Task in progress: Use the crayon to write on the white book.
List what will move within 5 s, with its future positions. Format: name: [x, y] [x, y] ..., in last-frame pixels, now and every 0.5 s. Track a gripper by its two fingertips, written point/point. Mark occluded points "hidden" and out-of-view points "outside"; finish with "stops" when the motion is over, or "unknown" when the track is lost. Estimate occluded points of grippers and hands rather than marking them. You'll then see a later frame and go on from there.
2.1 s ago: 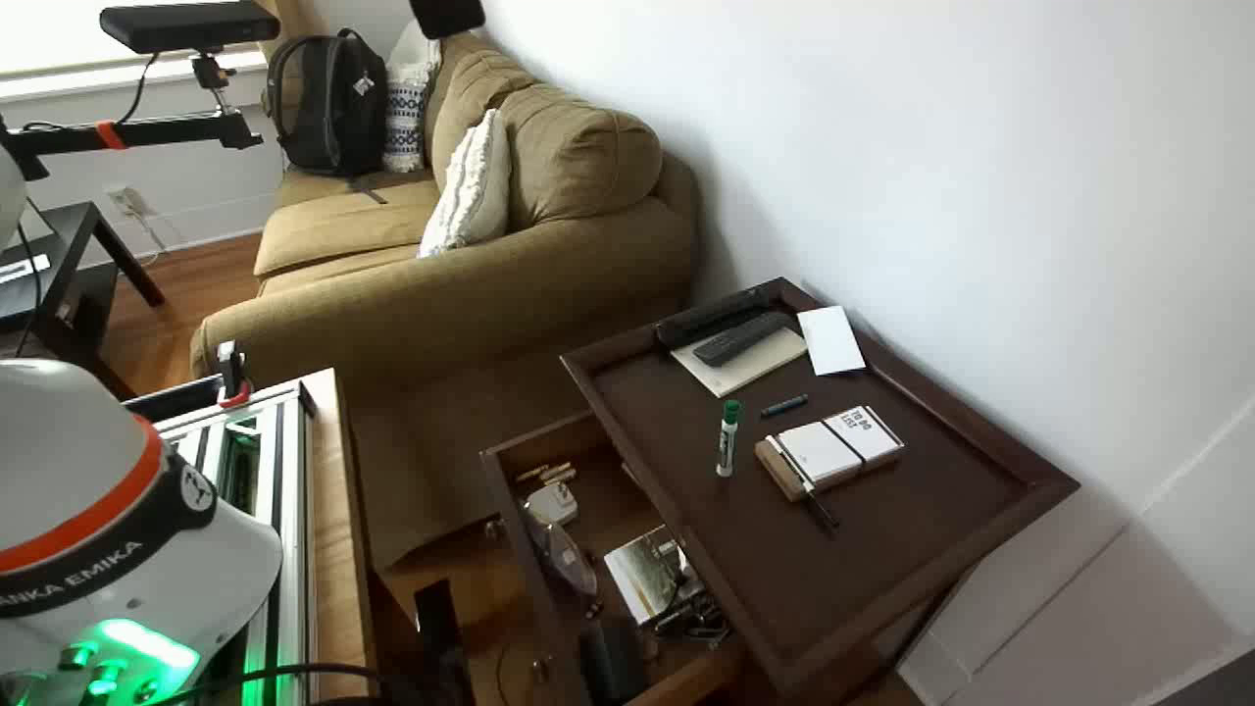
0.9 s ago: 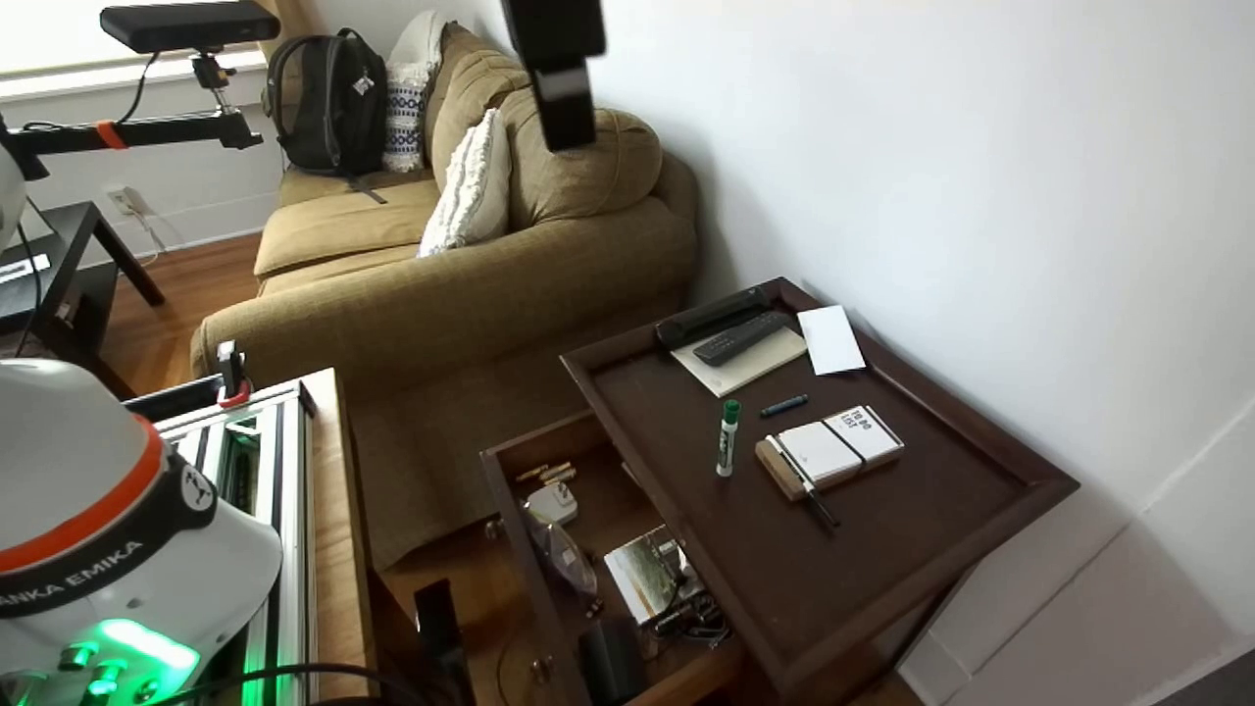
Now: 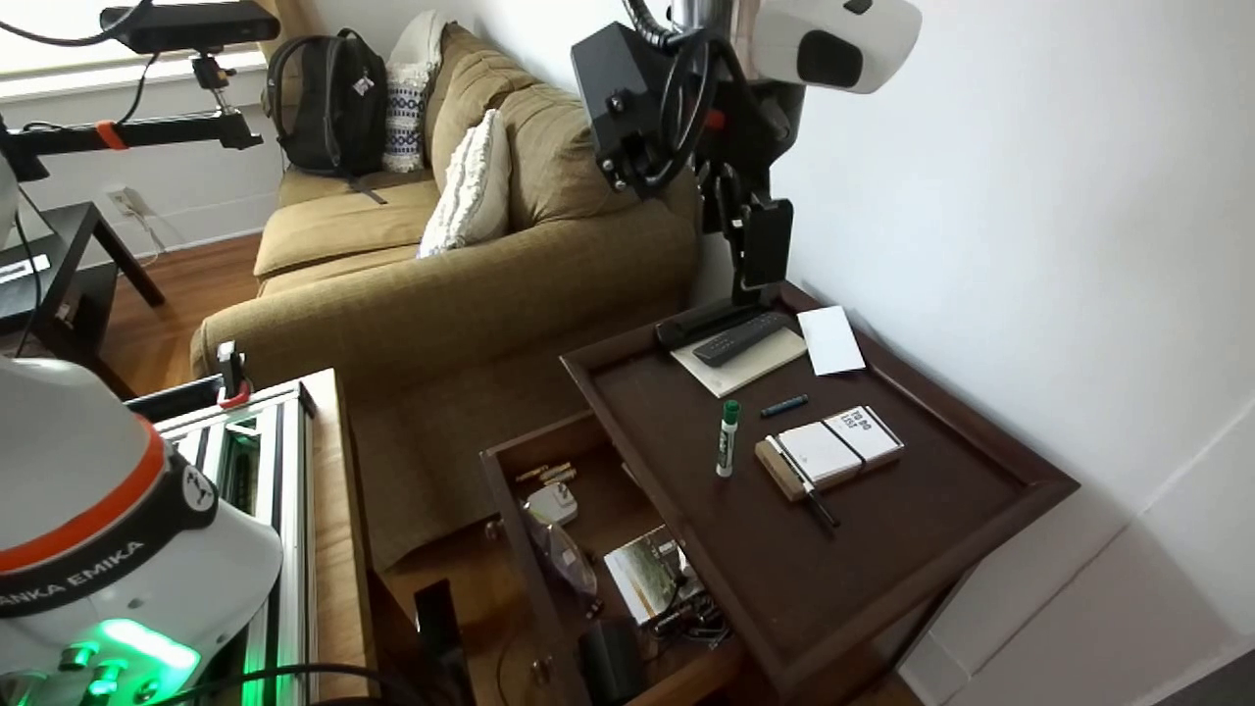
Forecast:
gripper: [746, 302]/[715, 236] [751, 291]/[718, 225] [769, 300]/[734, 234] [813, 317]/[768, 260] [835, 356]/[787, 309] [829, 357]/[784, 310] [812, 391]/[773, 343] [813, 393]/[777, 346] [820, 398]/[784, 352] [817, 409]/[784, 367] [800, 411]/[783, 388]

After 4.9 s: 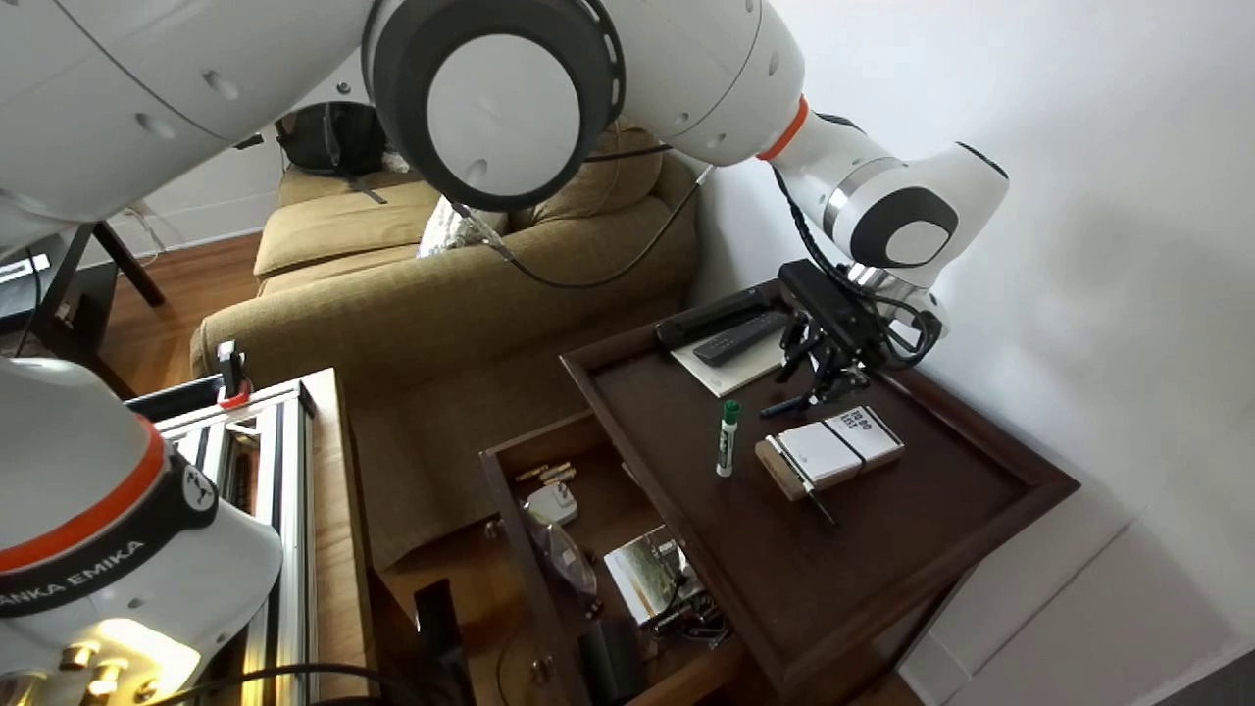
blue crayon: [784, 406] [784, 406] [784, 406] [785, 407] [790, 416] [797, 404] [829, 363] [848, 356] [851, 368] [839, 382] [833, 409]
gripper: [802, 412]/[782, 385] [795, 407]/[790, 400] [816, 418]/[790, 386] [820, 419]/[800, 396] [815, 416]/[811, 411] [817, 406]/[813, 401] [858, 353]/[854, 350] [875, 345]/[872, 341] [883, 357]/[881, 353] [867, 367]/[867, 363] [844, 401]/[845, 397]

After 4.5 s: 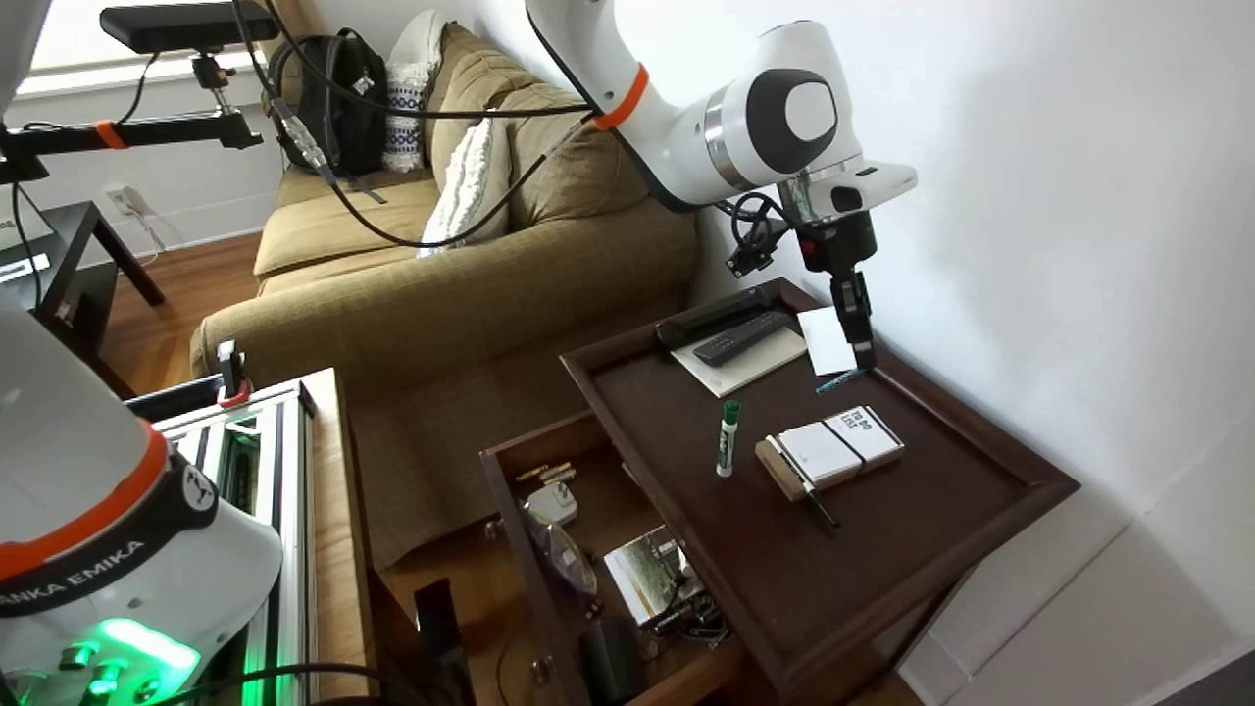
blue crayon: [839, 380] [833, 407] [828, 433] [835, 438] [849, 445] [844, 443] [842, 436] [844, 423] [866, 403] [866, 409] [851, 434]
gripper: [870, 366]/[869, 363] [844, 398]/[846, 395] [854, 419]/[856, 416] [859, 425]/[860, 421] [879, 436]/[881, 431] [872, 442]/[873, 437] [874, 438]/[875, 434] [873, 421]/[874, 417] [913, 387]/[914, 383] [898, 406]/[898, 402] [887, 425]/[887, 421]

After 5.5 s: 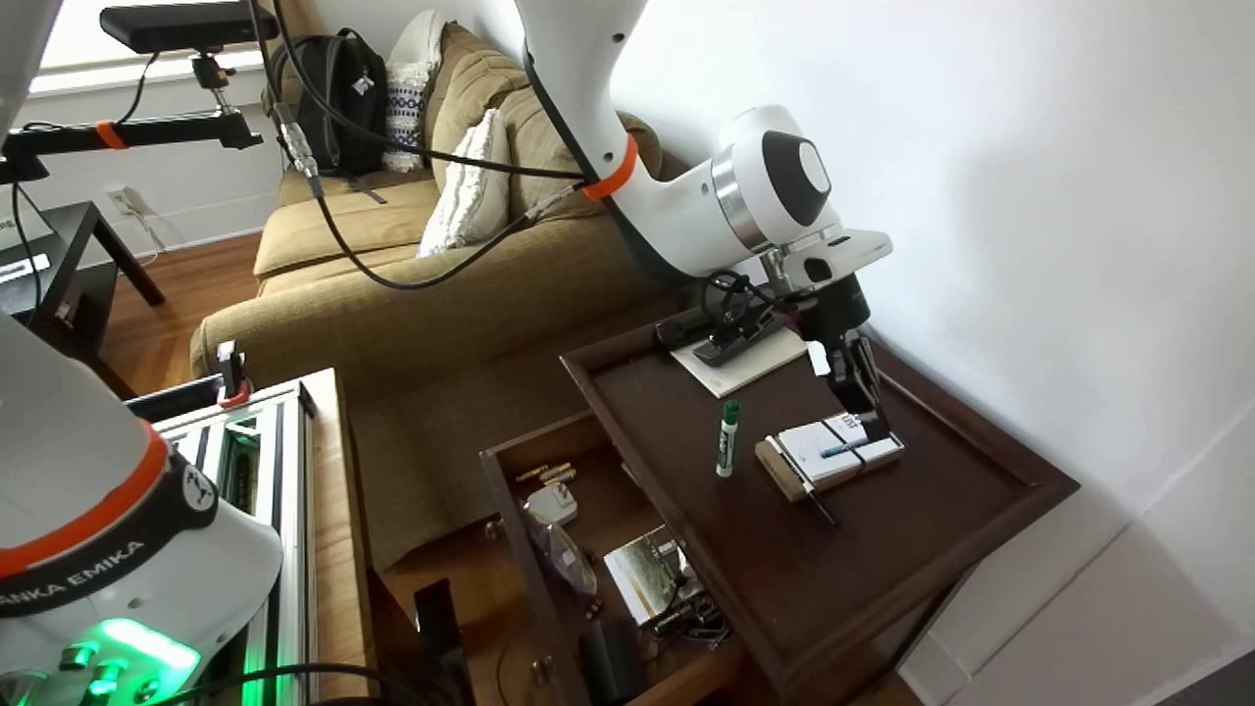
blue crayon: [847, 447] [855, 447] [857, 446] [857, 443] [857, 440] [858, 451] [866, 517] [871, 569] [865, 560] [851, 537] [835, 512]
gripper: [882, 435]/[882, 432] [887, 436]/[888, 433] [889, 437]/[890, 433] [888, 439]/[889, 435] [881, 427]/[882, 424] [903, 398]/[904, 394] [911, 389]/[914, 367] [883, 388]/[888, 339] [850, 373]/[848, 323] [847, 391]/[831, 346] [851, 392]/[830, 349]

